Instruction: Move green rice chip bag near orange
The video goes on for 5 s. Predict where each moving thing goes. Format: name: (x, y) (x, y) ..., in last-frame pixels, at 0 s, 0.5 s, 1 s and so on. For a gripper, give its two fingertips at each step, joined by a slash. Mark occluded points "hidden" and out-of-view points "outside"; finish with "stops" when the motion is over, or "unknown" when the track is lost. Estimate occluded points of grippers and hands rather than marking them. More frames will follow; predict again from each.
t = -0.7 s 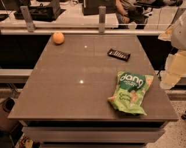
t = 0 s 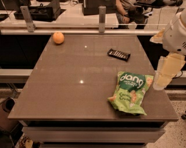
green rice chip bag: (131, 92) (131, 93) (130, 93) (128, 96) (128, 96) (127, 95) (127, 95) (128, 91) (132, 81) (133, 71) (126, 58)
robot gripper: (156, 88)/(151, 40) (144, 97)/(137, 53) (131, 106)/(123, 66) (127, 110)/(119, 72) (125, 109)/(118, 74) (124, 105)/(119, 79) (123, 102)/(120, 83) (125, 95)/(122, 84) (130, 84)/(127, 74) (131, 73)/(128, 63) (124, 60)/(122, 51)

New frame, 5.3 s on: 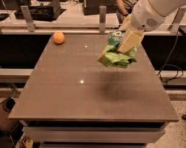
green rice chip bag: (120, 49) (111, 42) (108, 39) (104, 36) (101, 32) (99, 30) (95, 31) (89, 32) (83, 32) (80, 32) (78, 32)
robot gripper: (119, 51)/(116, 42) (110, 44)/(108, 35) (108, 41)/(105, 33) (103, 38)/(101, 30) (101, 35)/(99, 27) (98, 32)/(96, 25) (94, 32)/(92, 26) (88, 34)/(87, 27) (84, 34)/(82, 27) (80, 34)/(78, 28) (78, 34)/(77, 28)

